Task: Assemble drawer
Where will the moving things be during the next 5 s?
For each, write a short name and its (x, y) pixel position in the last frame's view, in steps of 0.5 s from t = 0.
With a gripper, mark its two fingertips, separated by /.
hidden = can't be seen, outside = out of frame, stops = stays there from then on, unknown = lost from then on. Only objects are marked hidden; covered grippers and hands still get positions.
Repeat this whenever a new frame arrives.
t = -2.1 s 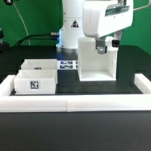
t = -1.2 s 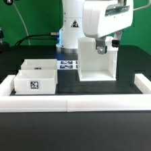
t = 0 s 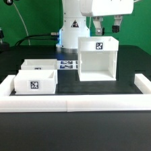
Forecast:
white drawer housing: (98, 59) (98, 59) (98, 59) (98, 59) (96, 59) (94, 59) (95, 60) (100, 65) (106, 70) (110, 73) (109, 71)
gripper: (102, 34)/(115, 32) (98, 30)/(117, 30) (99, 32)/(118, 31) (101, 38)/(121, 35) (103, 44)/(116, 42) (109, 43)/(111, 43) (109, 43)/(111, 43) (116, 47)/(118, 47) (127, 54)/(129, 54) (130, 54)/(131, 54) (132, 53)/(133, 53)

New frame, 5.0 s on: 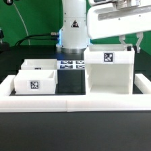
white drawer housing: (109, 71) (112, 70) (117, 69) (123, 69) (126, 71) (129, 72) (130, 74) stops
gripper: (132, 53)/(133, 53) (132, 54)/(134, 54) (133, 53)/(135, 53) (131, 55)/(132, 55) (131, 55)/(131, 55) (136, 59)/(137, 59) (139, 61)/(139, 61) (136, 61)/(143, 61) (135, 61)/(146, 60) (126, 45)/(142, 41) (122, 44)/(144, 38)

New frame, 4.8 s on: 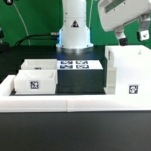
gripper: (125, 45)/(142, 41) (105, 37)/(133, 29) (92, 41)/(121, 35) (63, 46)/(90, 42) (59, 49)/(86, 43) (45, 66)/(70, 63) (45, 67)/(70, 64) (39, 75)/(62, 74) (39, 81)/(62, 80) (40, 82)/(62, 82) (50, 82)/(55, 82)

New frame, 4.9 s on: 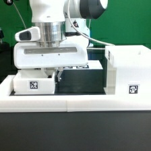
white drawer with knob: (35, 82) (33, 82) (36, 77) (38, 77) (47, 78) (54, 79) (59, 80) (70, 81) (75, 81) (78, 81) (81, 82)
gripper: (48, 82)/(57, 82) (52, 82)/(53, 82) (52, 79)/(54, 79) (53, 76)/(55, 76) (60, 76)/(61, 76) (58, 76)/(59, 76) (59, 76)/(60, 76) (63, 77)/(63, 76) (71, 76)/(72, 76) (75, 77)/(75, 76) (74, 77)/(74, 76)

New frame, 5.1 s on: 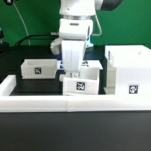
white drawer with knob: (81, 82) (85, 81) (88, 83) (88, 84) (87, 85) (88, 84) (89, 85) (91, 85) (93, 85) (94, 85) (94, 85)
gripper: (75, 77)/(75, 76) (78, 77)/(78, 76) (78, 79)/(78, 78) (77, 79)/(77, 78) (79, 81)/(79, 80) (81, 81)/(81, 81) (81, 82)/(82, 81) (83, 81)/(83, 81) (83, 82)/(83, 81) (83, 81)/(83, 81) (85, 82)/(85, 81)

